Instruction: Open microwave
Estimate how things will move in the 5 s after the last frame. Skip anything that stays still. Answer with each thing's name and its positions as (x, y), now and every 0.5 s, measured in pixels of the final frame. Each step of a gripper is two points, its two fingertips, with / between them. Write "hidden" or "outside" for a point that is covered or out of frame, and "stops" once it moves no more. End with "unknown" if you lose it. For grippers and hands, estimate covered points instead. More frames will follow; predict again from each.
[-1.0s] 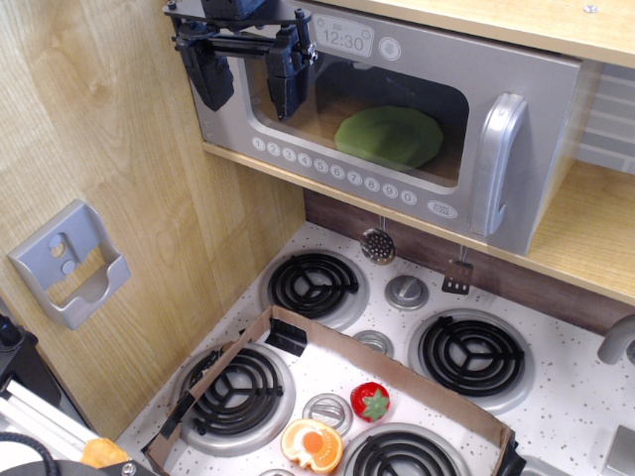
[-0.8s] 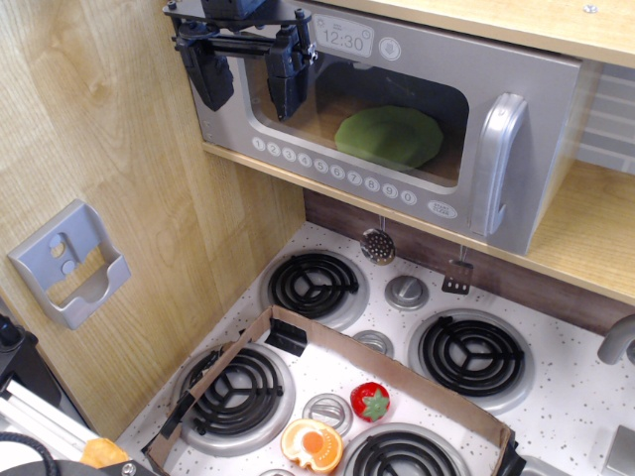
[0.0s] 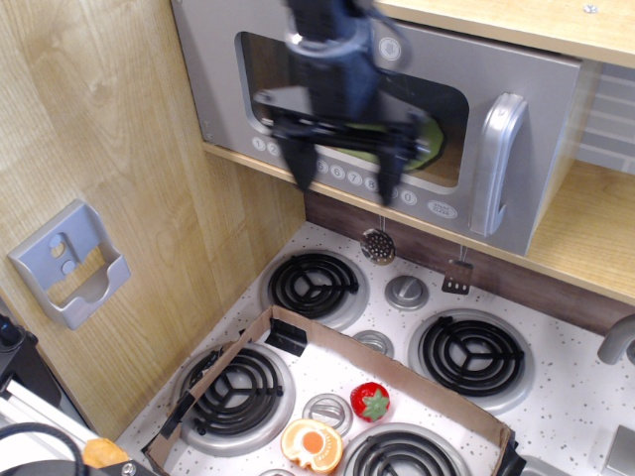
grey microwave door: (375, 117) (375, 117) (375, 117) (374, 118) (369, 124) (351, 144) (328, 163) (327, 163) (332, 160) (250, 191) (167, 223)
black robot gripper: (304, 190)/(386, 205) (407, 190)/(496, 215) (457, 172)/(546, 199) (445, 168)/(507, 183) (452, 198)/(496, 205) (394, 253)/(462, 252) (460, 295)/(567, 278) (543, 249)/(624, 253) (458, 167)/(559, 184) (362, 212)/(451, 228) (265, 258)/(344, 271)

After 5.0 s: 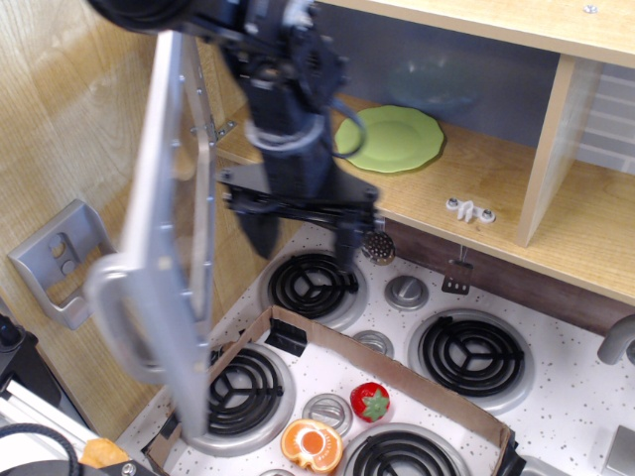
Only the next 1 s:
grey microwave door: (167, 223) (102, 243) (94, 246)
black robot gripper: (265, 258)/(344, 271) (211, 254)/(287, 268) (192, 257)/(266, 266)

